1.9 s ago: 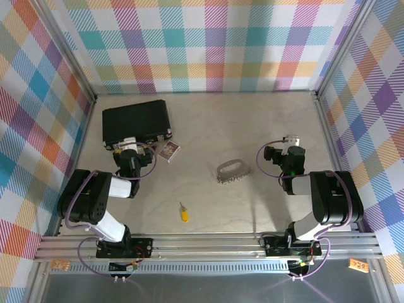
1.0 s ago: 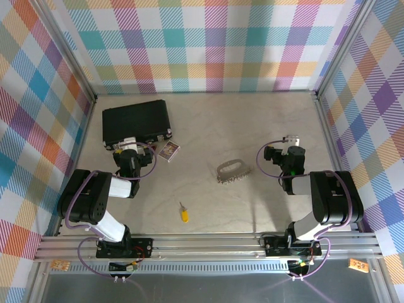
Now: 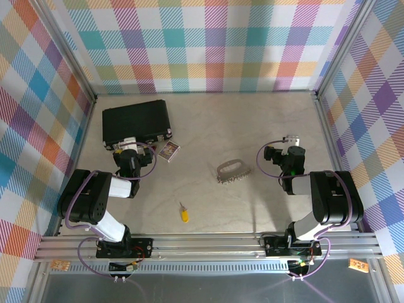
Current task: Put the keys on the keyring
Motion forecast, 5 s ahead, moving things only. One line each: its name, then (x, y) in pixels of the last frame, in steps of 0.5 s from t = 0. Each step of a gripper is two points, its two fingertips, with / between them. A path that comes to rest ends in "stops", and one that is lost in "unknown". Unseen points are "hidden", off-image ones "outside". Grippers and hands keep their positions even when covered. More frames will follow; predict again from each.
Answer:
robot's left gripper: (122, 150)/(144, 147) (122, 150)/(144, 147) (122, 150)/(144, 147) (122, 151)/(144, 147) (120, 147)/(142, 143) (125, 142)/(148, 136) (143, 150)/(164, 144) (158, 157)/(179, 155) (183, 173)/(199, 178) (197, 179)/(210, 185) (206, 174)/(215, 178)
robot's right gripper: (271, 145)/(291, 147) (271, 145)/(291, 147) (271, 145)/(291, 147) (270, 146)/(291, 147) (273, 138)/(295, 140) (272, 135)/(294, 139) (249, 148)/(271, 148) (234, 162)/(255, 158) (231, 173)/(251, 169) (231, 179)/(251, 175) (230, 180)/(249, 176)

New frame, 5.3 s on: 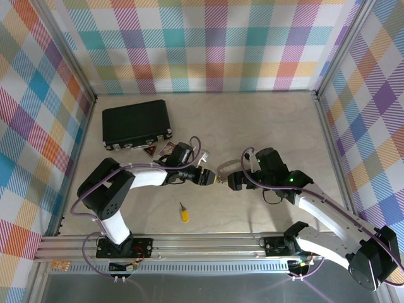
metal plate with keyrings: (233, 171) (233, 171) (233, 171) (233, 171) (233, 171) (233, 171) (233, 171) (233, 171) (230, 172) (222, 175) (210, 185)
robot's left gripper: (208, 175)/(215, 178) (213, 175)/(218, 178) (215, 175)/(219, 177) (216, 176)/(219, 178) (216, 176)/(219, 177) (216, 177)/(218, 178) (217, 177)/(218, 178) (217, 178)/(218, 178) (215, 177)/(215, 177) (216, 168)/(216, 169) (216, 169)/(216, 169)
robot's right gripper: (230, 180)/(249, 175) (230, 180)/(249, 175) (230, 180)/(249, 175) (230, 179)/(249, 175) (230, 179)/(249, 174) (230, 178)/(250, 173) (231, 177)/(250, 171) (232, 177)/(252, 171) (233, 176)/(252, 171) (230, 176)/(248, 169) (227, 182)/(237, 167)

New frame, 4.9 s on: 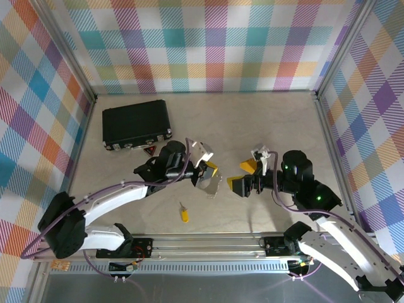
metal plate with keyrings: (210, 184) (208, 188) (206, 193) (207, 198) (212, 191) (217, 192) (218, 196) (213, 204) (211, 199) (216, 191) (220, 201)
robot's left gripper: (216, 169)/(217, 169) (214, 173)/(214, 173) (211, 177)/(211, 177) (211, 184)/(211, 184) (212, 185)/(212, 186) (213, 187)/(213, 187) (213, 187)/(213, 188) (213, 188)/(213, 188) (215, 186)/(215, 188) (211, 178)/(212, 188) (213, 178)/(213, 186)
robot's right gripper: (228, 180)/(240, 166) (225, 186)/(229, 169) (225, 186)/(226, 173) (221, 187)/(222, 179) (217, 192)/(217, 181) (215, 190)/(215, 184) (214, 189)/(214, 188) (215, 188)/(215, 188) (216, 187)/(216, 187) (219, 189)/(219, 189) (219, 188)/(219, 188)

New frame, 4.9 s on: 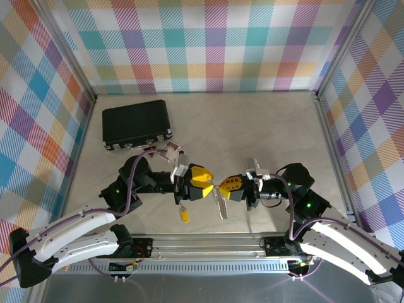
metal plate with keyrings: (220, 201) (220, 201) (217, 201) (210, 191) (210, 205) (212, 213) (210, 214) (207, 211) (208, 207) (210, 205) (212, 201)
robot's left gripper: (213, 178)/(213, 186) (216, 180)/(216, 185) (217, 183)/(217, 183) (211, 188)/(211, 188) (207, 195)/(207, 195) (207, 197)/(207, 197) (208, 199)/(208, 199) (207, 201)/(207, 201) (210, 190)/(210, 202) (213, 182)/(214, 190) (214, 186)/(214, 186)
robot's right gripper: (220, 188)/(220, 188) (220, 185)/(220, 185) (220, 185)/(220, 183) (225, 191)/(227, 177) (220, 195)/(220, 183) (215, 197)/(215, 188) (211, 201)/(210, 195) (209, 202)/(209, 201) (214, 197)/(214, 197) (215, 191)/(215, 190) (215, 188)/(215, 188)

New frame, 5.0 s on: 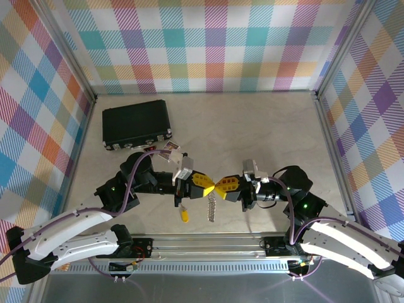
metal plate with keyrings: (211, 202) (213, 194) (211, 197) (210, 198) (210, 195) (212, 194) (212, 194) (212, 194) (212, 193) (211, 197) (211, 197)
robot's left gripper: (214, 186)/(214, 186) (216, 184)/(216, 184) (215, 187)/(215, 188) (214, 184)/(214, 190) (212, 176)/(212, 183) (214, 177)/(214, 183) (216, 182)/(216, 182) (214, 182)/(214, 182) (212, 188)/(212, 188) stops
robot's right gripper: (215, 188)/(215, 188) (216, 190)/(216, 186) (215, 190)/(215, 189) (214, 188)/(214, 188) (215, 186)/(215, 186) (217, 185)/(217, 185) (217, 185)/(217, 185) (222, 190)/(223, 179) (221, 191)/(223, 182) (217, 190)/(218, 185) (215, 189)/(215, 189)

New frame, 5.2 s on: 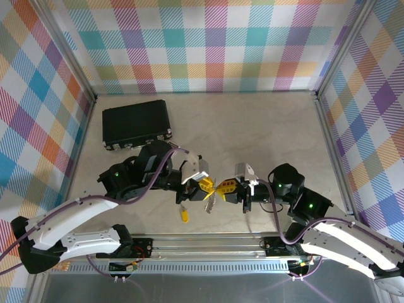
metal plate with keyrings: (211, 197) (215, 197) (217, 196) (220, 196) (225, 193) (223, 194) (217, 199) (211, 203) stops
robot's left gripper: (213, 186)/(213, 191) (210, 183)/(210, 190) (216, 182)/(215, 189) (219, 178)/(219, 184) (223, 178)/(223, 182) (223, 181)/(223, 181) (218, 188)/(218, 188) (216, 191)/(216, 191) (216, 190)/(216, 190) (216, 187)/(216, 187) (216, 186)/(216, 187)
robot's right gripper: (217, 190)/(217, 189) (221, 191)/(221, 190) (224, 187)/(224, 187) (224, 185)/(224, 185) (226, 182)/(226, 182) (226, 182)/(226, 181) (231, 190)/(233, 177) (222, 193)/(223, 186) (220, 195)/(222, 184) (220, 194)/(221, 184) (217, 187)/(217, 185)

